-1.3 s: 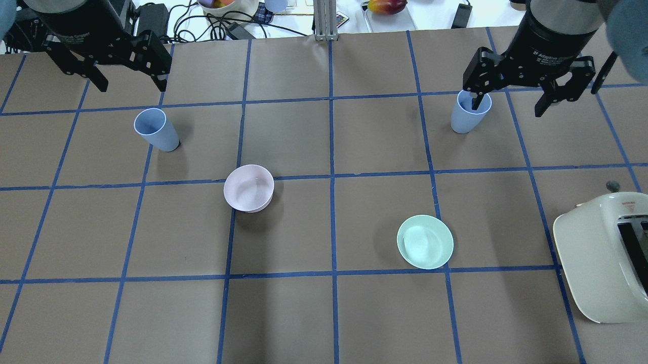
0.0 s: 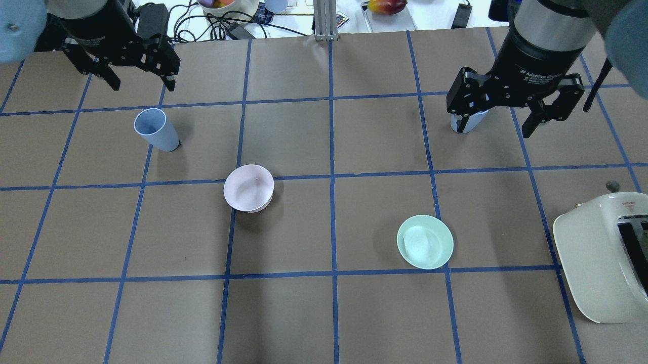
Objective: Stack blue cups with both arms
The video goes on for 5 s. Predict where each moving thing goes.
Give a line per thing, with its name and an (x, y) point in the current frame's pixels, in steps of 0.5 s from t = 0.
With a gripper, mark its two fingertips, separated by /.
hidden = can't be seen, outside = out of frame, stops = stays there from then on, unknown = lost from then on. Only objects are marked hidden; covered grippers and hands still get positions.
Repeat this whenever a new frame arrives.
blue cup: (157, 129) (157, 129) (157, 129) (161, 127) (239, 128) (307, 143) (328, 154) stops
blue cup: (470, 110) (470, 110) (470, 110) (470, 110) (470, 110) (470, 110) (470, 110) (470, 110) (471, 113) (473, 115) (422, 114)
robot's left gripper: (122, 87)/(172, 87) (157, 103)/(195, 105) (154, 122)/(185, 124) (174, 124)/(176, 124) (244, 111)/(246, 110) (328, 140)/(330, 140) (339, 150)/(345, 149) (297, 119)/(334, 119) (227, 124)/(276, 124) (178, 149)/(231, 150) (164, 142)/(216, 143)
robot's right gripper: (461, 128)/(520, 133) (459, 127)/(519, 132) (463, 127)/(522, 131) (468, 125)/(526, 129) (510, 85)/(565, 90) (497, 74)/(543, 77) (481, 90)/(521, 91) (472, 110)/(509, 110) (476, 120)/(494, 121) (489, 107)/(491, 107) (451, 93)/(453, 93)

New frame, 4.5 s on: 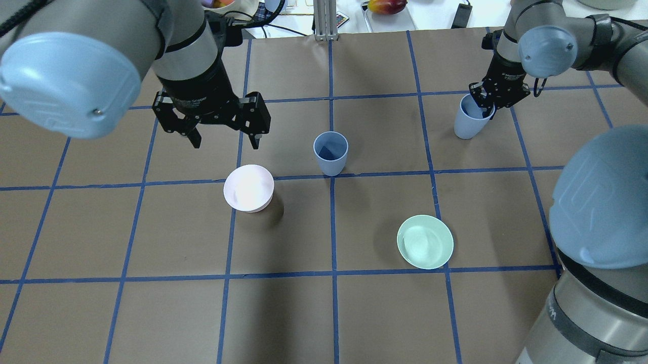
blue cup: (473, 115) (422, 114) (371, 113) (329, 114) (328, 121) (327, 127) (328, 129) (330, 133) (331, 139) stops
robot's left gripper: (178, 149)/(230, 150) (164, 142)/(216, 143) (163, 142)/(216, 142) stops
robot's right gripper: (489, 106)/(491, 106) (450, 93)/(452, 93) (371, 108)/(373, 109) (343, 123)/(345, 123) (343, 129)/(345, 129) (344, 133)/(346, 133) (345, 134)/(347, 134) (343, 136)/(347, 138) (337, 110)/(372, 123) (395, 74)/(441, 88) (441, 82)/(493, 87)

